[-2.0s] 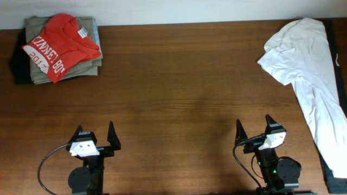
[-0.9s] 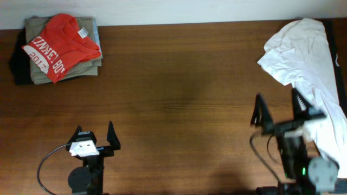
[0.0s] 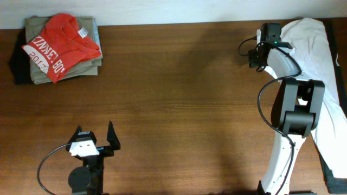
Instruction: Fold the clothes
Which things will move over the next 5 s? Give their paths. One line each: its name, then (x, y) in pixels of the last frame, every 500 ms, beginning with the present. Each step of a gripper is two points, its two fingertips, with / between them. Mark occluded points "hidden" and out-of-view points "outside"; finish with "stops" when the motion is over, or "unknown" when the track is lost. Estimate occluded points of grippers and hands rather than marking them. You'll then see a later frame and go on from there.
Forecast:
white t-shirt: (313, 81) (313, 81) (313, 81) (313, 81) (313, 81) (256, 89) (206, 89) (165, 89) stops
robot's left gripper: (81, 127)/(110, 123) (81, 127)/(110, 123) (81, 127)/(110, 123) (81, 127)/(110, 123) (81, 127)/(110, 123) (81, 127)/(110, 123) (81, 127)/(110, 123) (83, 125)/(112, 123) (95, 124)/(121, 124) stops
robot's right gripper: (254, 60)/(270, 58) (262, 56)/(264, 56) (253, 55)/(263, 54) (257, 60)/(263, 59) (260, 56)/(260, 56) (190, 43)/(190, 43) (123, 68)/(140, 56) (213, 64)/(238, 70) (257, 104)/(283, 118) (249, 123)/(260, 130) (250, 125)/(256, 129)

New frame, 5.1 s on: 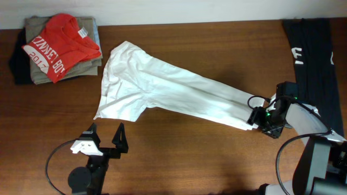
white t-shirt: (165, 89) (165, 89) (168, 90) (171, 90) (171, 90) (171, 90) (178, 101) (186, 105) (181, 40) (183, 78) (198, 90)
robot's left gripper: (95, 124)/(121, 124) (96, 124)/(121, 124) (103, 122)/(128, 126) (94, 113)/(115, 104) (101, 113)/(120, 106) (111, 112)/(111, 112) (86, 87)/(86, 87) (59, 11)/(59, 11) (86, 36)/(86, 36) (88, 88)/(88, 88) (86, 83)/(86, 83)
robot's right gripper: (248, 123)/(262, 131) (251, 122)/(257, 125) (261, 109)/(261, 109) (253, 92)/(253, 92) (253, 92)/(253, 92) (253, 92)/(253, 92) (280, 70)/(280, 70) (310, 4)/(310, 4) (289, 38)/(289, 38) (290, 75)/(290, 76) (303, 58)/(304, 58)

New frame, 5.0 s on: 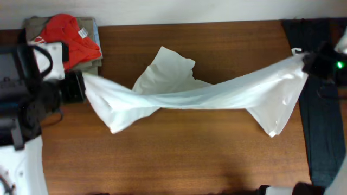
white t-shirt: (198, 90) (179, 54) (195, 92) (201, 8) (202, 38) (203, 68) (204, 97) (205, 100) stops
robot's left gripper: (86, 83)/(86, 83) (48, 11)/(48, 11) (81, 73)/(81, 73) outside (97, 71)/(97, 71) (121, 135)/(121, 135) (120, 115)/(120, 115) (116, 101)/(116, 101) (139, 90)/(139, 90) (133, 102)/(146, 100) (141, 118)/(156, 116)
robot's right gripper: (303, 58)/(304, 58) (344, 27)/(344, 27) (314, 59)/(314, 59) outside (284, 77)/(284, 77) (285, 134)/(285, 134) (292, 147)/(292, 147) (283, 158)/(283, 158) (289, 146)/(289, 146) (276, 124)/(293, 146) (269, 121)/(286, 142)

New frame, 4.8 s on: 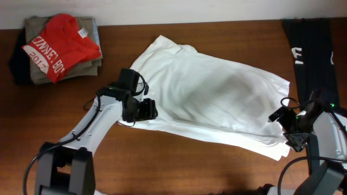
white t-shirt: (206, 100) (206, 100) (206, 100) (206, 100) (206, 100) (206, 100) (177, 102) (160, 103) stops
robot's left gripper: (142, 116)/(157, 114) (144, 116)/(155, 115) (144, 118)/(154, 116) (158, 105)/(158, 105) (144, 93)/(164, 88) (139, 104)/(139, 104) (86, 108)/(86, 108) (82, 111)/(82, 110) (82, 111)/(82, 111) (80, 111)/(80, 111) (112, 98)/(113, 97)
robot's right gripper: (269, 121)/(286, 143) (269, 122)/(286, 143) (270, 124)/(288, 145) (270, 123)/(288, 144) (269, 126)/(289, 146) (247, 131)/(256, 138) (237, 136)/(254, 147) (215, 155)/(235, 160) (223, 155)/(224, 155) (238, 138)/(238, 138) (229, 144)/(237, 147)

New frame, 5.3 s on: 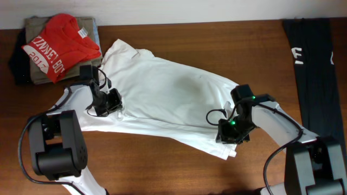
white t-shirt: (160, 101) (167, 98) (169, 97) (169, 97) (169, 97) (169, 98) (169, 104) (168, 114) (169, 116) (168, 115) (165, 111)
robot's left gripper: (119, 106)/(120, 106) (101, 101)/(101, 101) (111, 37)/(133, 37) (118, 45)/(137, 48) (123, 48)/(123, 48) (123, 49)/(123, 49) (119, 56)/(119, 56) (105, 88)/(105, 88) (95, 95)/(95, 95) (123, 104)/(123, 104) (121, 100)/(121, 100)
robot's right gripper: (217, 142)/(223, 143) (247, 139)/(247, 139) (233, 68)/(255, 76) (230, 83)/(248, 89) (237, 76)/(250, 80) (246, 79)/(248, 79) (259, 81)/(259, 81) (258, 111)/(258, 111) (250, 114)/(271, 121) (231, 119)/(235, 120) (251, 94)/(254, 95)

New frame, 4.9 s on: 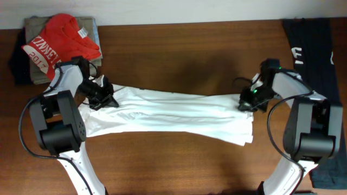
white t-shirt: (165, 112) (167, 108) (167, 109) (170, 109) (174, 110) (180, 110) (183, 111) (168, 112) (167, 112) (165, 115) (165, 115)
robot's left gripper: (117, 104)/(117, 104) (125, 94)/(125, 94) (114, 107)/(114, 107) (120, 105)/(120, 105) (94, 100)/(116, 92) stops
robot's right gripper: (240, 108)/(241, 108) (252, 91)/(252, 92) (237, 118)/(237, 118) (268, 94)/(271, 95) (263, 86)/(281, 96) (248, 104)/(248, 104) (237, 89)/(238, 89) (188, 102)/(192, 102) (208, 101)/(217, 101) (206, 110)/(213, 110) (176, 120)/(193, 117)

